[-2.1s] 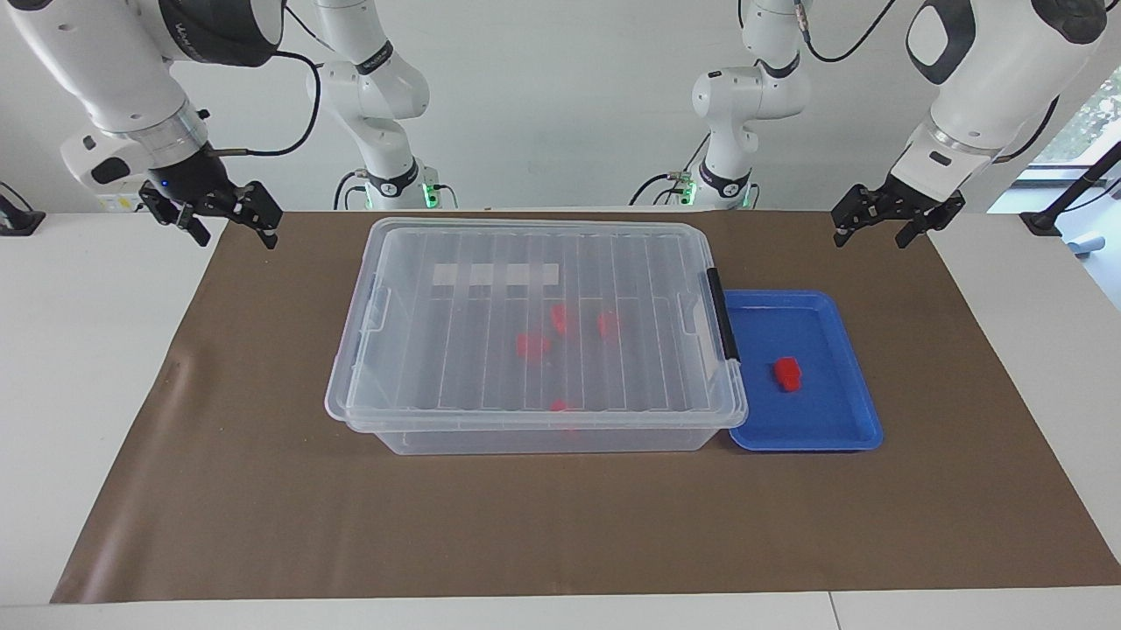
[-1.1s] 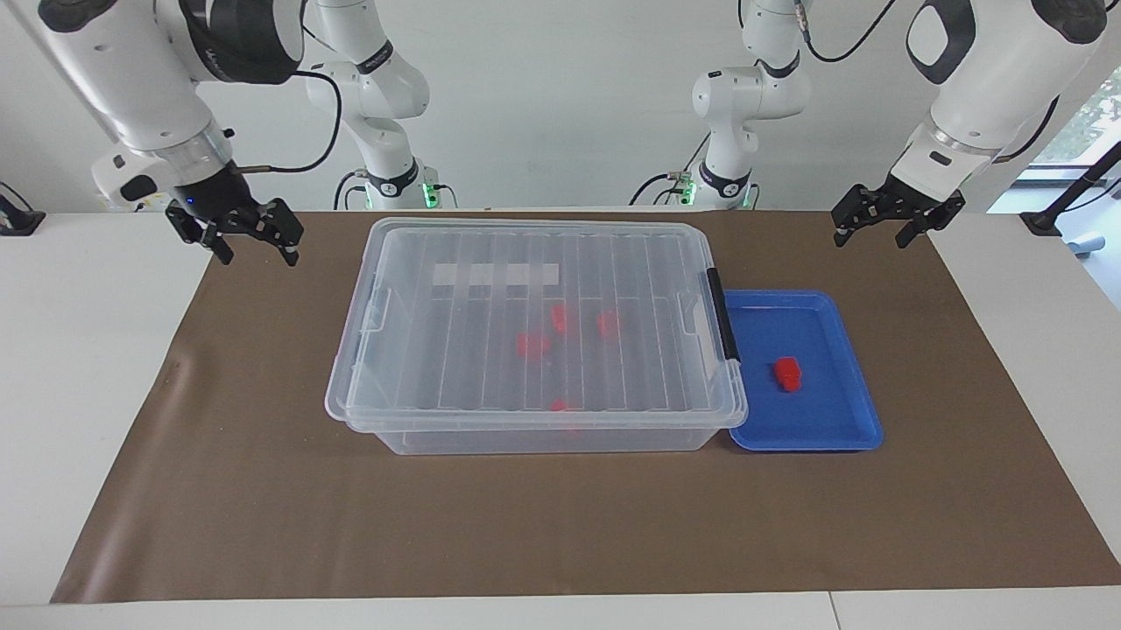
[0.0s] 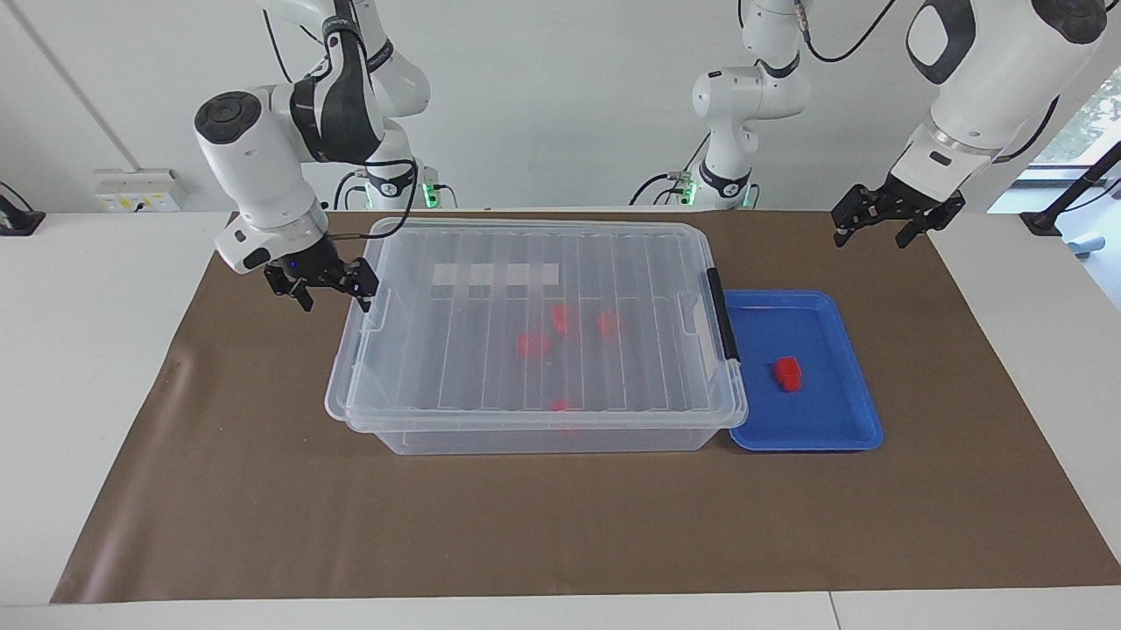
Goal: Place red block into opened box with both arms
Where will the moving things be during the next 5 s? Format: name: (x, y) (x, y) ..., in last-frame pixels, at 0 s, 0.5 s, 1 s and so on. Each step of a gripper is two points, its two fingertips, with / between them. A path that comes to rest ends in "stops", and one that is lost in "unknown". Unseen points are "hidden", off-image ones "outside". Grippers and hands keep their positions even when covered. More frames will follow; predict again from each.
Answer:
clear plastic lid: (536, 315) (520, 315) (497, 315) (471, 315) (443, 315) (424, 315) (402, 315) stops
robot's left gripper: (844, 241)/(902, 241) (844, 241)/(902, 241) (844, 241)/(902, 241) (844, 241)/(902, 241) (844, 241)/(902, 241) (844, 241)/(902, 241) (844, 241)/(902, 241) (844, 241)/(902, 241) (824, 260)/(881, 262) (799, 309)/(851, 311) (779, 357)/(827, 358)
robot's right gripper: (313, 308)/(366, 309) (299, 311)/(352, 311) (275, 314)/(329, 312) (240, 314)/(295, 309) (213, 314)/(269, 307) (193, 312)/(250, 304) (176, 309)/(234, 300) (174, 308)/(232, 299) (180, 307)/(240, 296) (202, 259)/(265, 252) (216, 241)/(279, 236)

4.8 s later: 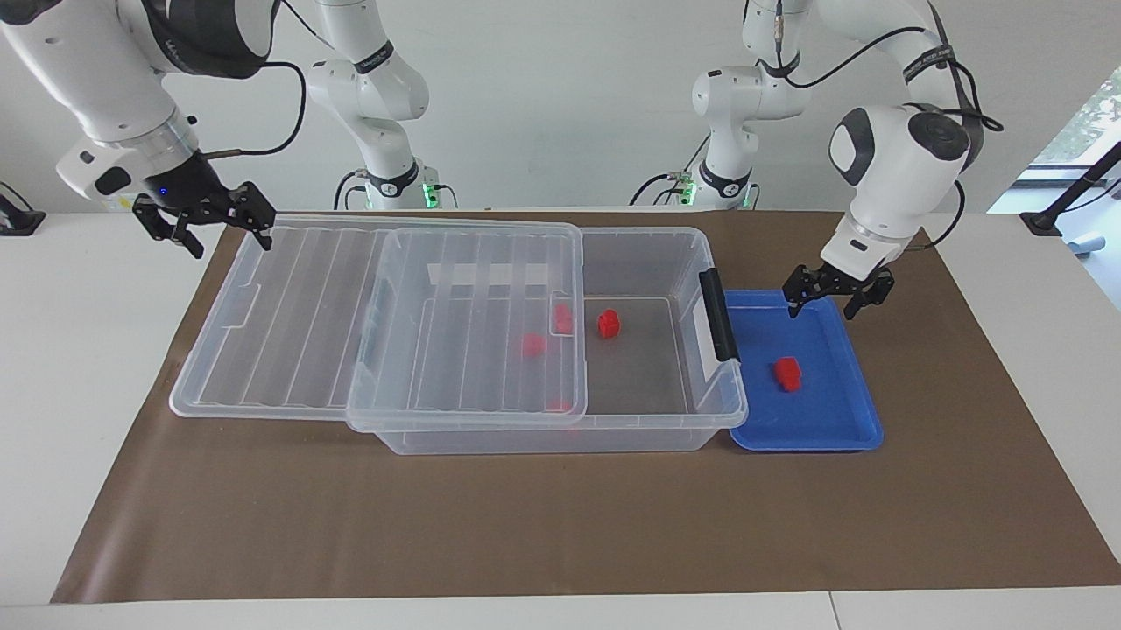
red block: (786, 373) (786, 373) (786, 373) (789, 374) (806, 358) (819, 328) (687, 295) (653, 329) (651, 359) (650, 380) (648, 381)
robot's left gripper: (788, 336)/(837, 337) (775, 368)/(822, 369) (770, 371)/(814, 372) (780, 373)/(796, 372) (797, 353)/(814, 353) (796, 299)/(816, 299) (672, 285)/(691, 286) (640, 338)/(658, 338) (641, 368)/(658, 367) (640, 381)/(657, 379) (631, 383)/(664, 379)
robot's right gripper: (209, 242)/(273, 235) (224, 241)/(287, 237) (232, 241)/(294, 236) stops

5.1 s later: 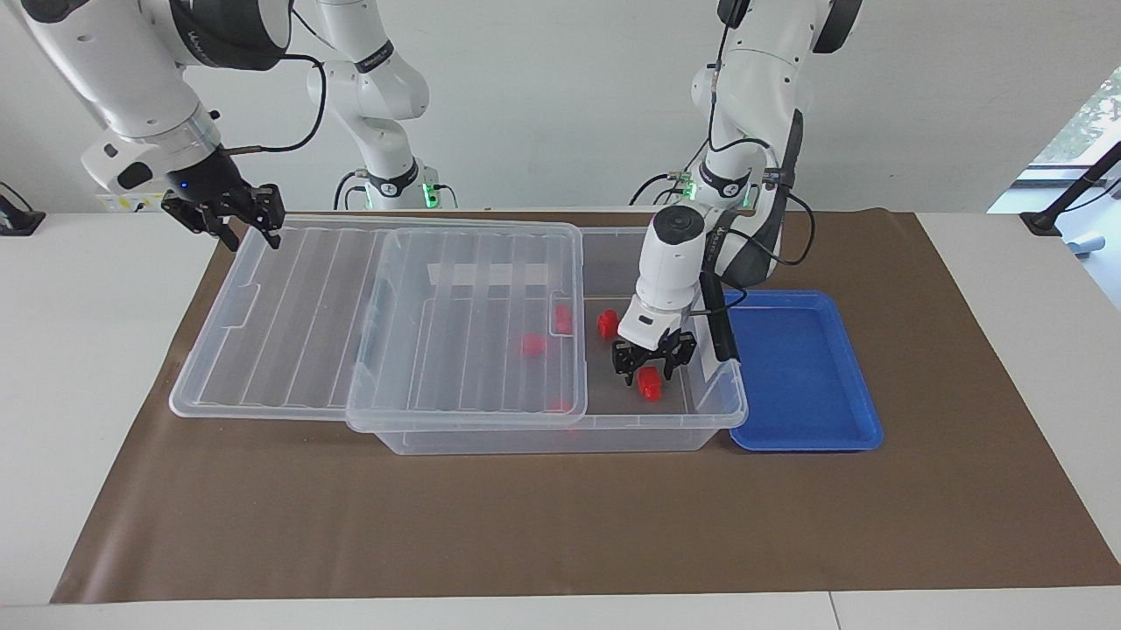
clear plastic lid: (396, 315) (396, 315) (396, 315) (400, 315) (419, 315) (443, 315) (459, 315) (492, 315) (501, 315) (515, 315) (529, 315)
robot's left gripper: (628, 383)/(667, 377) (633, 364)/(681, 357) (644, 329)/(695, 323) (716, 283)/(771, 283) (794, 262)/(852, 263) (816, 241)/(875, 243) (819, 243)/(877, 244) (831, 242)/(889, 242) (872, 226)/(930, 227) (867, 229)/(925, 231) (859, 228)/(918, 231)
robot's right gripper: (233, 247)/(267, 246) (205, 274)/(205, 274) (195, 302)/(195, 302) (211, 309)/(212, 309) (230, 312)/(231, 312) (257, 316)/(257, 316) (273, 317)/(274, 317) (303, 317)/(303, 317) (312, 315)/(313, 315) (331, 315)/(331, 315) (345, 313)/(346, 313)

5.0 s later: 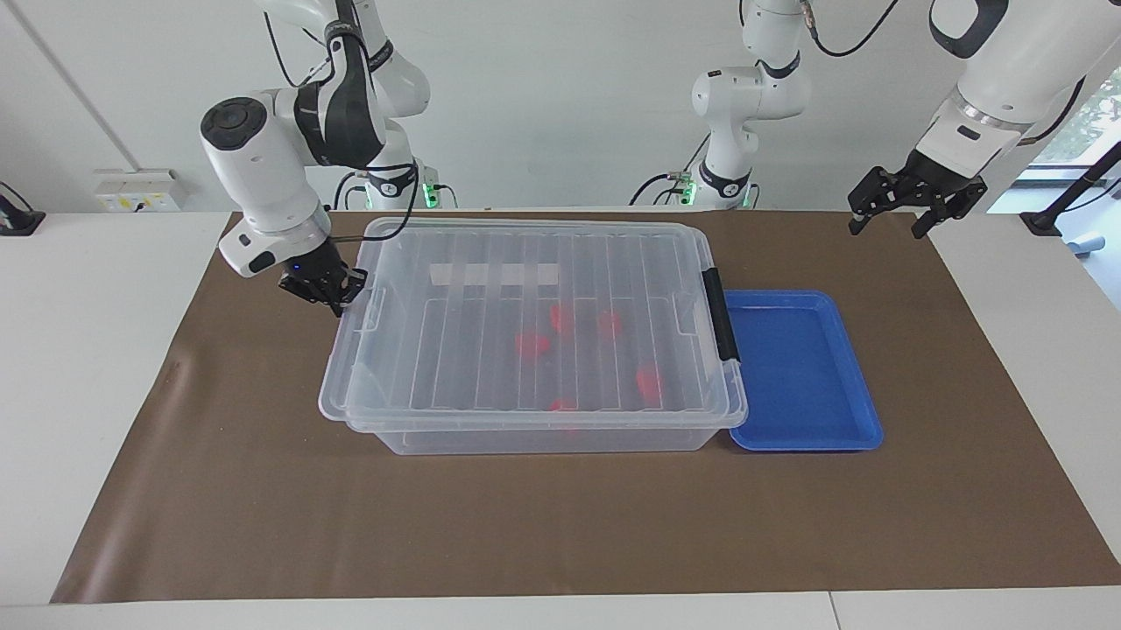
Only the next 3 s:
robot's right gripper: (344, 313)/(345, 313) (347, 312)/(348, 312) (352, 312)/(353, 312) (332, 284)/(332, 284) (291, 222)/(293, 222) (236, 231)/(286, 230) (225, 233)/(288, 232)

